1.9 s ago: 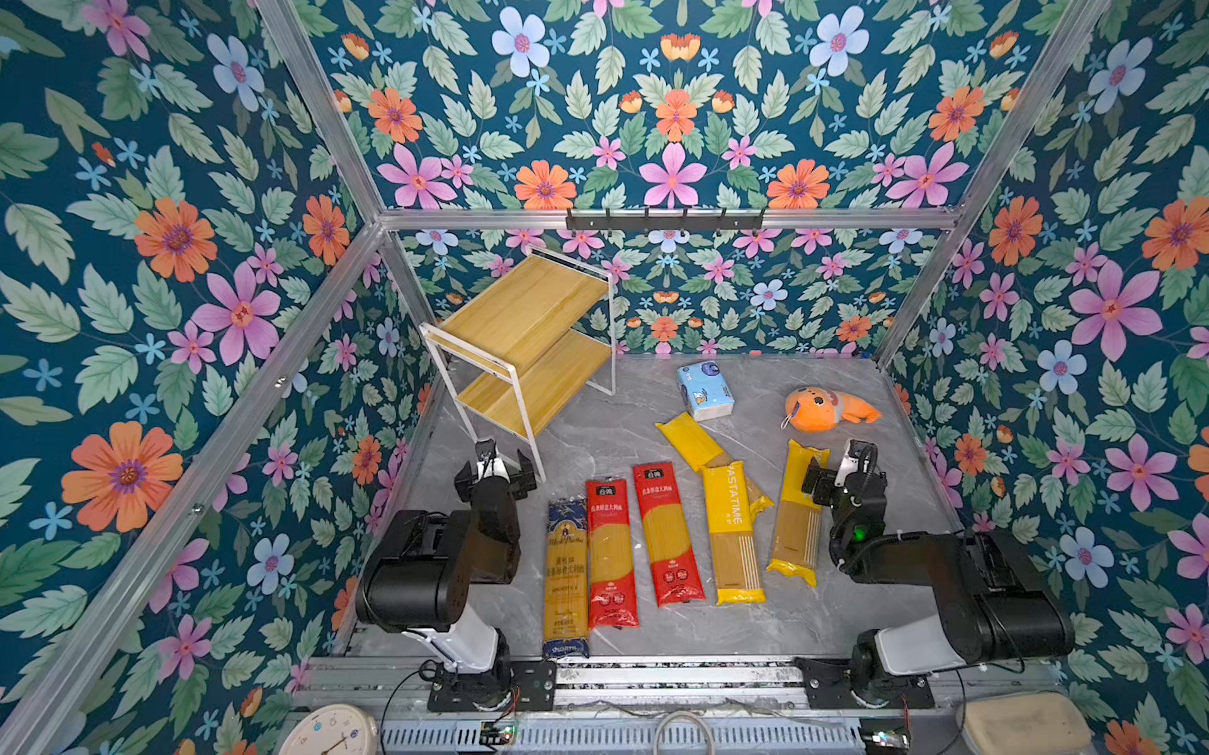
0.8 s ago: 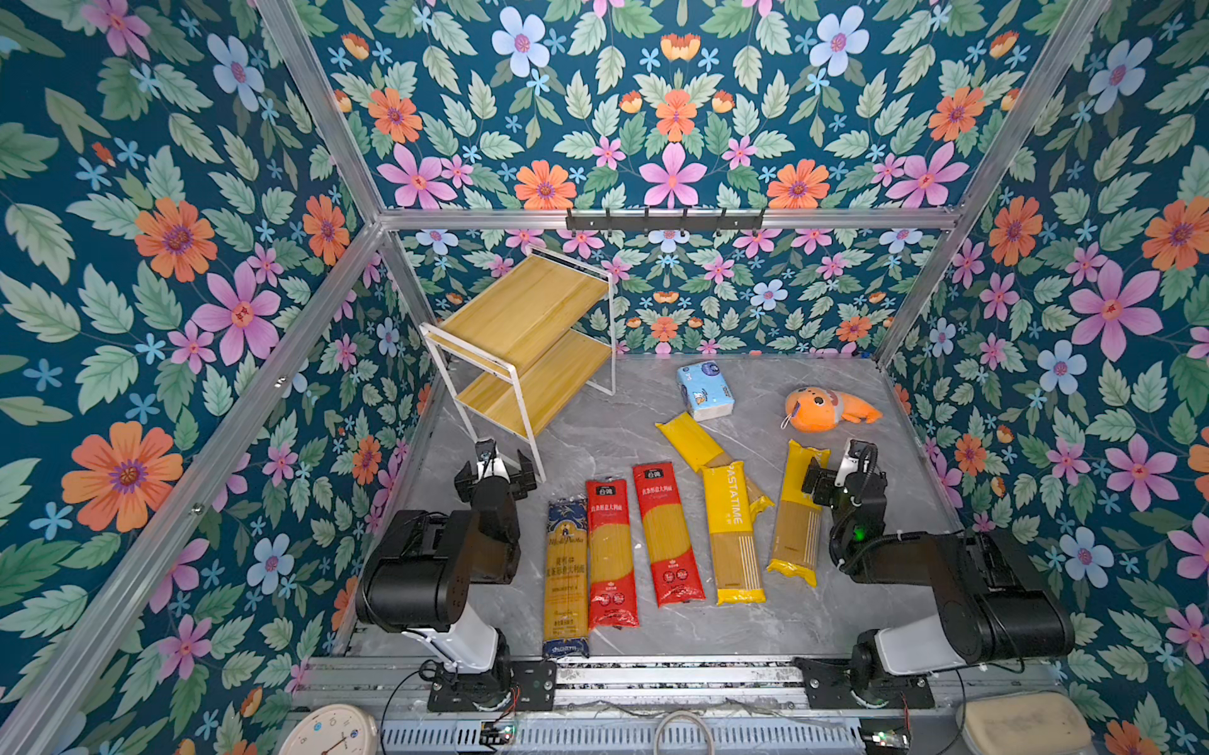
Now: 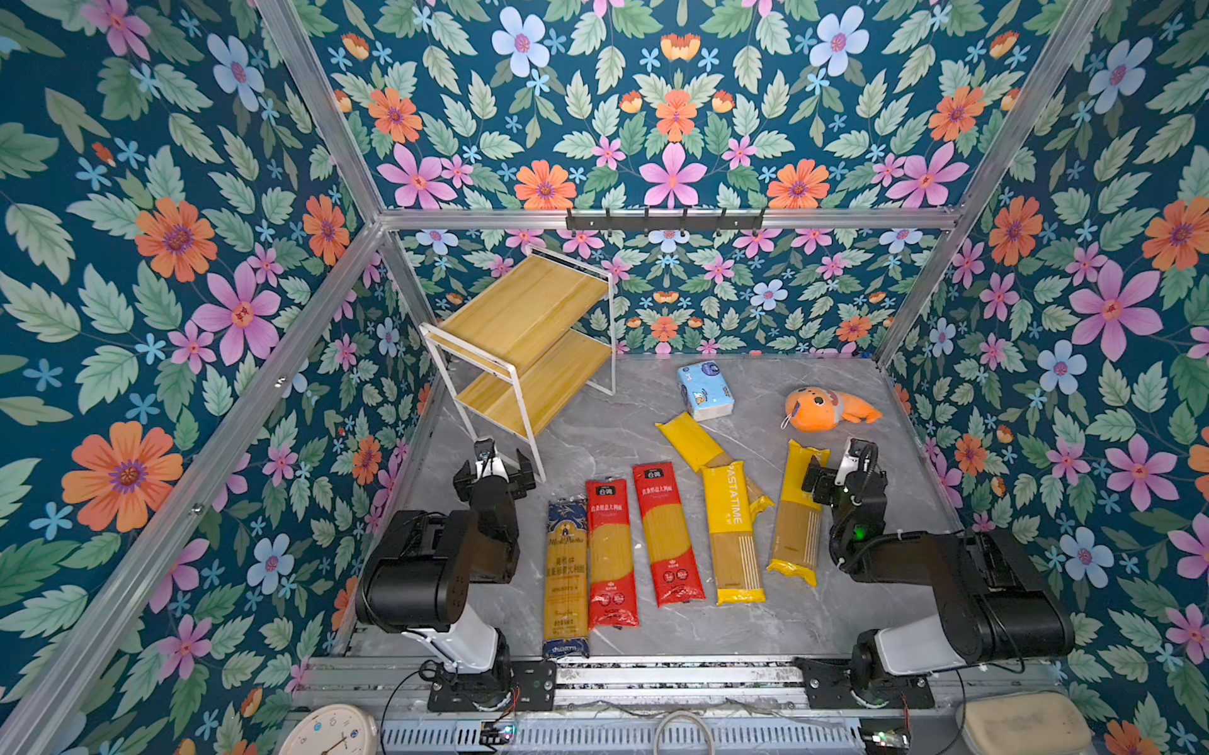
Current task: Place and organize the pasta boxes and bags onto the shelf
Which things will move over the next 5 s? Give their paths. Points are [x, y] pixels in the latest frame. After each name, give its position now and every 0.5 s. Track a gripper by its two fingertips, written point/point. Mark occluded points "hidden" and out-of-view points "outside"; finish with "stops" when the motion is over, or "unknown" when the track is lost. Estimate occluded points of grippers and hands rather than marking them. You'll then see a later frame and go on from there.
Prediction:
red spaghetti bag: [667, 532] [667, 532] [667, 532] [667, 532] [667, 532] [667, 532] [663, 527] [671, 486] [665, 459] stops
robot's left gripper: [468, 462]/[515, 452] [452, 457]/[500, 437] [450, 464]/[497, 438] [497, 481]/[532, 464] [587, 503]/[616, 496] [620, 521]/[642, 518] [622, 507]/[640, 501] [611, 477]/[631, 466] [634, 444]/[648, 436] [652, 434]/[657, 431] [650, 426]/[653, 424]
robot's right gripper: [813, 460]/[860, 468] [815, 456]/[862, 465] [803, 420]/[850, 434] [743, 472]/[772, 482] [680, 516]/[698, 521] [674, 526]/[692, 532] [665, 522]/[670, 524] [674, 480]/[675, 481] [665, 449]/[666, 449] stops

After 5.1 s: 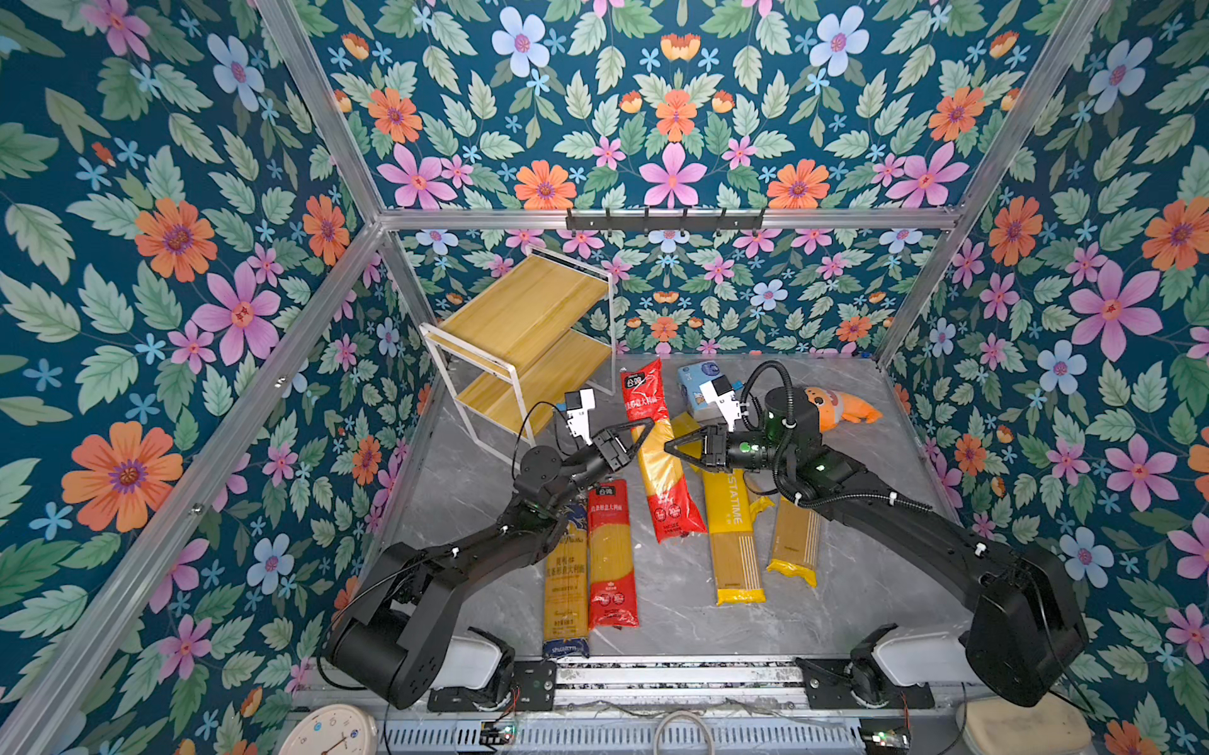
red spaghetti bag: [661, 453] [656, 442] [634, 406] [633, 404] [633, 397] [638, 377] [581, 343] [521, 328] [498, 332] [496, 331] [488, 330]
robot's left gripper: [650, 424]/[653, 422] [643, 411]/[645, 410] [612, 382]/[614, 379] [613, 386]/[614, 382] [608, 387]/[611, 375] [598, 409]/[607, 397] [577, 441]/[591, 429] [565, 461]/[581, 449] stops
robot's right gripper: [665, 447]/[665, 448] [672, 448]/[677, 450] [675, 449]/[690, 456] [664, 428]/[675, 433] [666, 418]/[669, 420] [673, 395]/[676, 398] [623, 356]/[625, 360] [551, 338]/[553, 346] [541, 351]/[551, 372] [540, 357]/[544, 363] [526, 359]/[527, 360]

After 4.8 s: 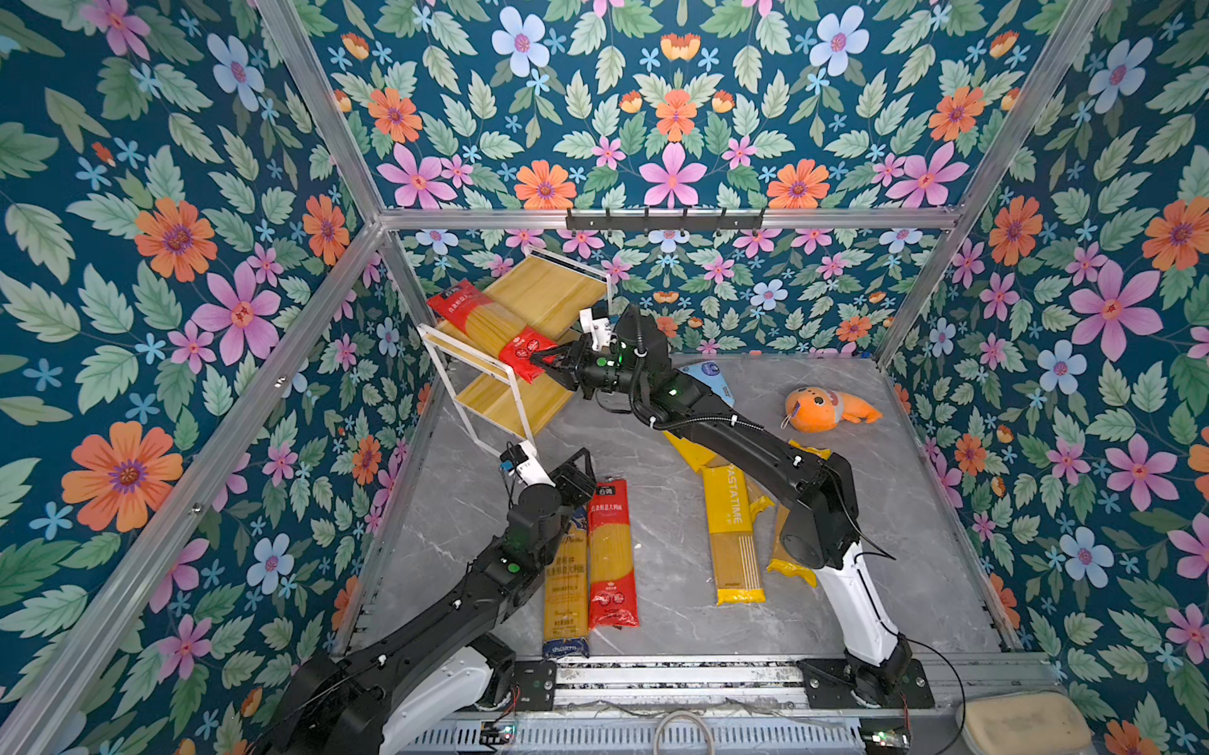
red spaghetti bag: [610, 553] [610, 553] [610, 553] [610, 553] [610, 553] [610, 553] [610, 553] [623, 549] [653, 495] [665, 447] [660, 445]
robot's left gripper: [572, 463]/[588, 452] [573, 464]/[589, 452] [575, 464]/[592, 452] [578, 461]/[595, 450] [575, 489]/[598, 480] [566, 520]/[600, 508] [564, 519]/[601, 507] [579, 502]/[608, 493] [607, 483]/[633, 483] [646, 465]/[666, 477] [660, 455]/[672, 470]
robot's right gripper: [532, 357]/[533, 359] [522, 359]/[523, 361] [521, 362]/[525, 371] [542, 372]/[552, 387] [615, 455]/[630, 464] [618, 516]/[638, 521] [614, 525]/[632, 528] [626, 519]/[629, 519] [657, 471]/[658, 470] [672, 425]/[672, 424] [664, 430]/[665, 429]

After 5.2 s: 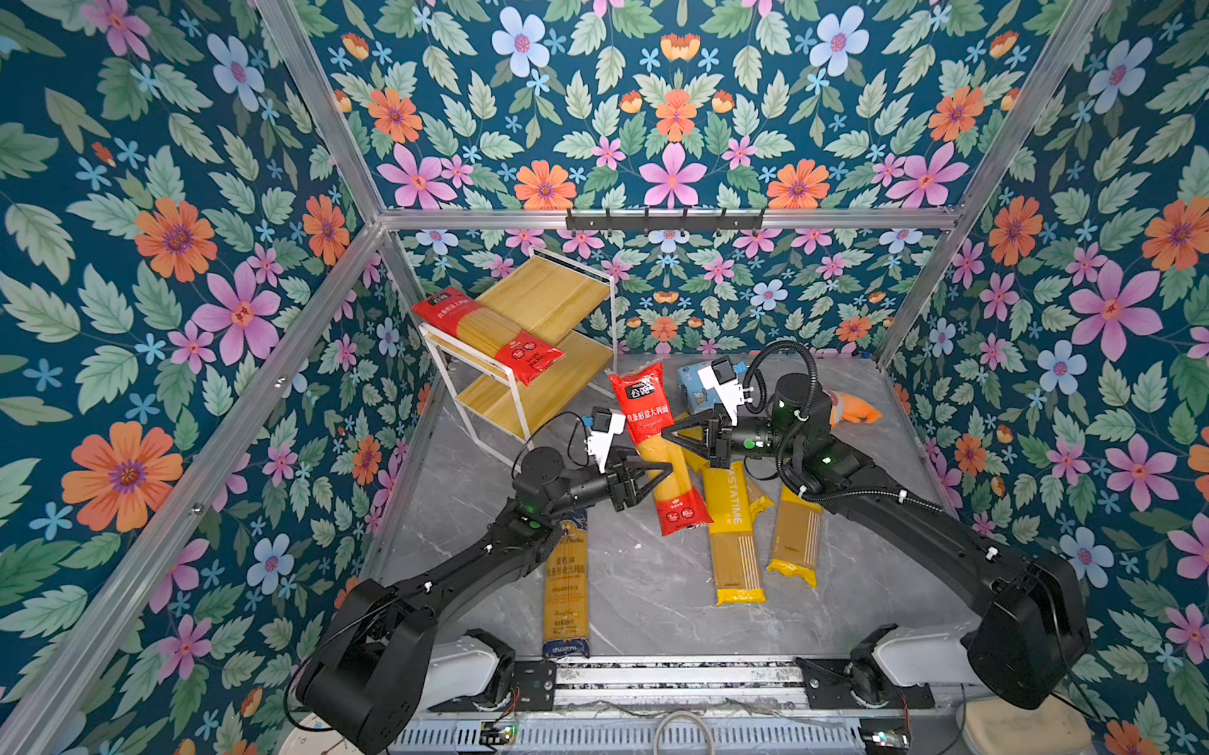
red spaghetti bag: [659, 447] [659, 438] [641, 402] [621, 375] [605, 354] [589, 323] [549, 307] [535, 304] [523, 301] stops
robot's left gripper: [663, 456]/[671, 466] [667, 448]/[671, 453] [646, 408]/[652, 410] [637, 382]/[642, 382] [615, 372]/[626, 369] [600, 399]/[618, 397] [578, 452]/[601, 447] [581, 457]/[604, 452] [585, 458]/[609, 454] [582, 454]/[607, 449] [566, 481]/[596, 473]
robot's right gripper: [662, 432]/[663, 431] [674, 420]/[678, 415] [688, 443]/[698, 443] [671, 420]/[676, 421] [661, 390]/[661, 390] [635, 349]/[635, 351] [590, 327]/[590, 330] [561, 318]/[565, 331] [563, 327]/[564, 332] [570, 332]/[575, 346] [611, 399]/[618, 411]

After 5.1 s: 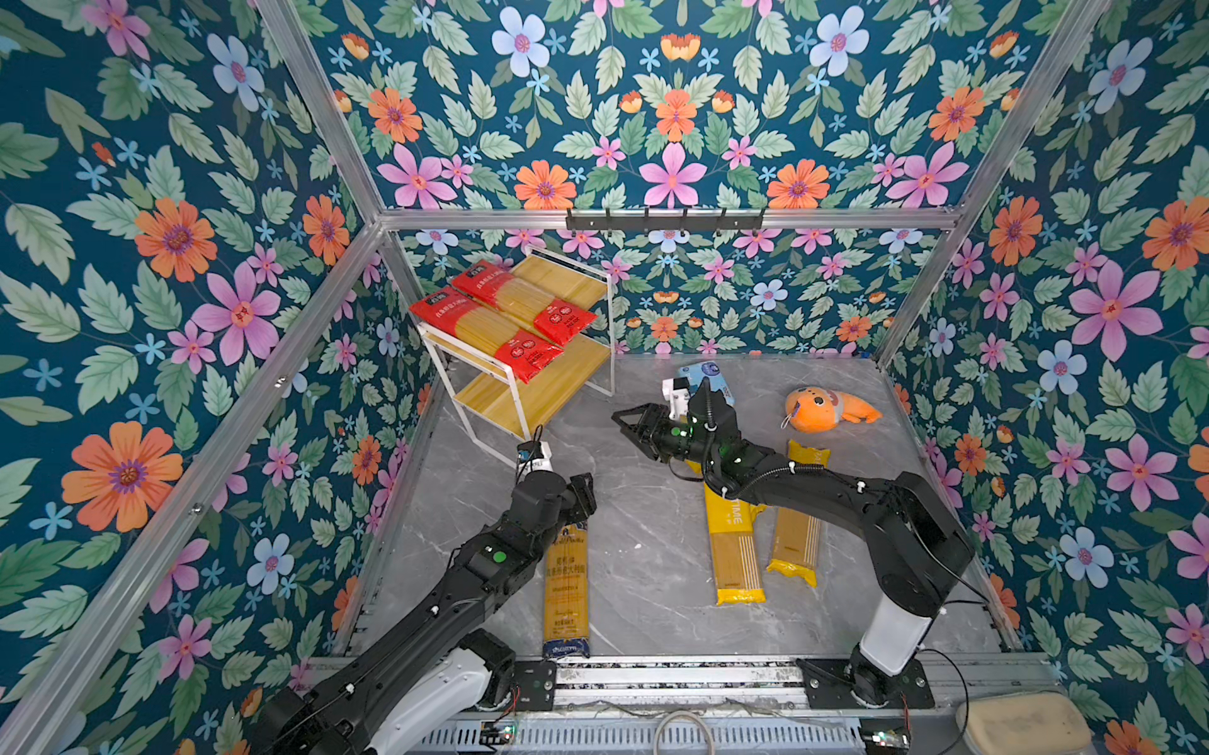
blue and yellow spaghetti bag: [565, 578] [565, 578] [565, 578] [609, 542] [616, 540] [616, 528] [652, 461] [644, 427] [644, 425] [638, 395] [627, 361]
robot's left gripper: [562, 487]/[593, 478] [539, 521]/[575, 506] [529, 528]/[563, 511] [541, 523]/[574, 507] [570, 534]/[597, 524] [578, 505]/[604, 497] [601, 475]/[628, 478] [636, 453]/[655, 466] [653, 447]/[659, 452] [652, 414]/[656, 416] [647, 376]/[652, 376]
robot's right gripper: [614, 416]/[622, 428] [592, 499]/[608, 506] [573, 530]/[589, 534] [625, 502]/[626, 502] [632, 511]/[654, 519] [625, 494]/[628, 495] [652, 433]/[654, 433] [648, 404]/[648, 403] [649, 401]/[648, 398] [675, 417]/[685, 412] [667, 410]/[676, 413]

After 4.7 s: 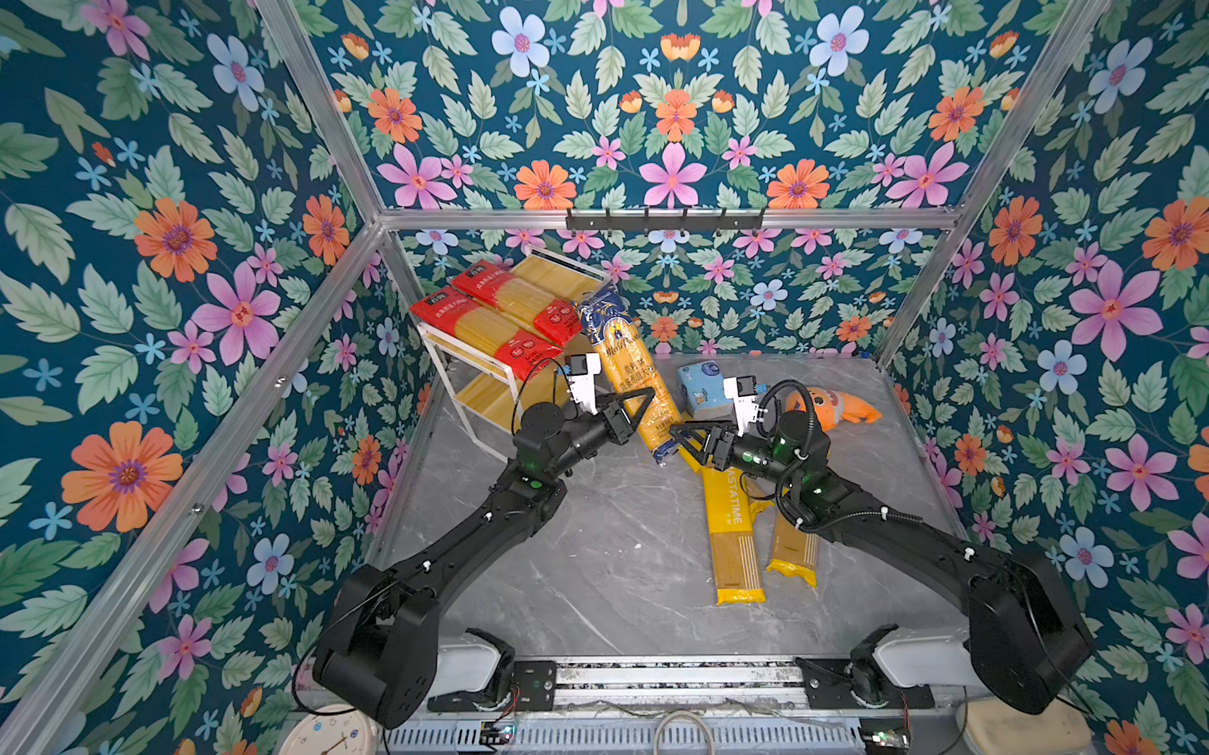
blue and yellow spaghetti bag: [631, 370] [623, 353] [608, 336] [583, 291] [565, 274] [561, 283] stops
robot's left gripper: [649, 390]/[654, 390] [644, 368]/[649, 367] [627, 359]/[641, 356] [605, 390]/[623, 386] [598, 436]/[618, 429] [603, 441]/[624, 434] [607, 442]/[628, 435] [608, 443]/[630, 437] [613, 448]/[635, 443] [646, 475]/[672, 474] [664, 495]/[691, 497]
robot's right gripper: [671, 428]/[684, 426] [667, 397]/[670, 401] [662, 372]/[662, 373] [635, 311]/[635, 314] [608, 287]/[608, 290] [606, 288]/[609, 298] [610, 299]/[611, 301] [595, 295]/[596, 298] [606, 305]/[609, 316] [649, 391]/[655, 401] [717, 485]/[733, 489]

